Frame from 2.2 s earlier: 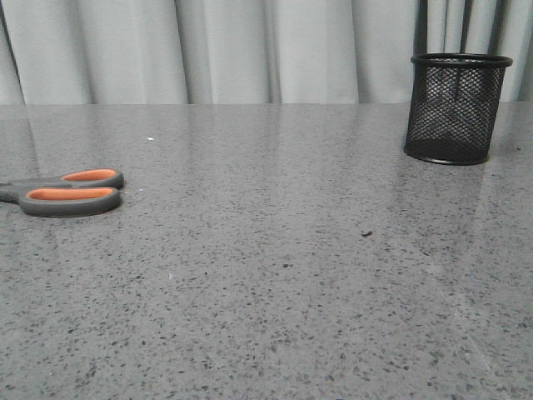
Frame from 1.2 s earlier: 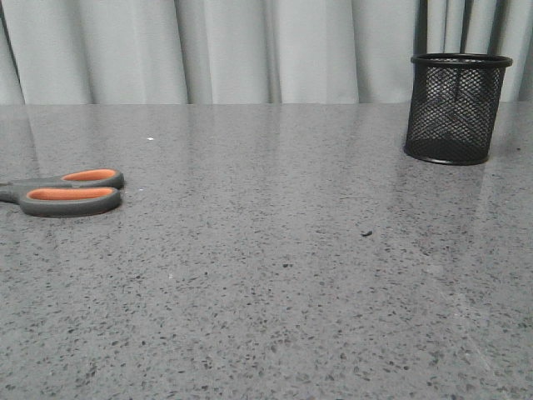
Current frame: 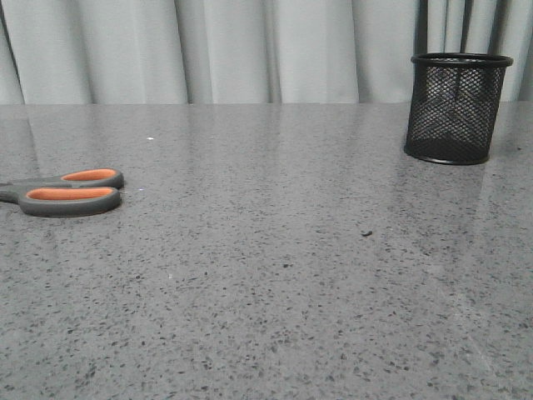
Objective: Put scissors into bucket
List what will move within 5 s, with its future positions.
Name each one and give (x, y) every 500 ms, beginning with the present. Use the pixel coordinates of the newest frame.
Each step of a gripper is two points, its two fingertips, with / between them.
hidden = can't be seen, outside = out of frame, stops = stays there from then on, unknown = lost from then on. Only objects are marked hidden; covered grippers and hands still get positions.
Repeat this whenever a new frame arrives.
grey and orange scissors: (52, 192) (52, 192) (52, 192) (52, 192) (52, 192) (52, 192) (52, 192) (52, 192) (58, 159) (68, 106) hidden
robot's left gripper: outside outside outside outside outside outside (2, 175)/outside (6, 183)/outside outside (42, 23)/(35, 31) outside

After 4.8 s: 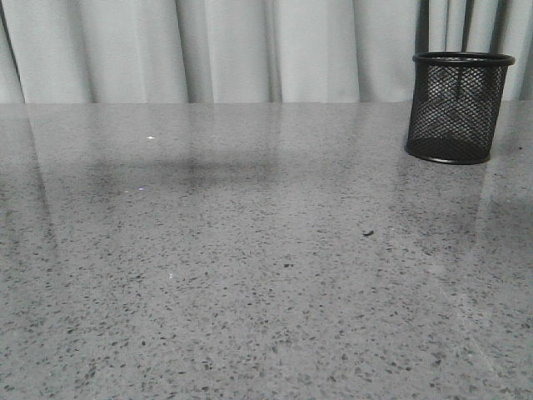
grey and orange scissors: hidden hidden hidden hidden hidden hidden (487, 10) (492, 47) (482, 63) (481, 71) (481, 71)

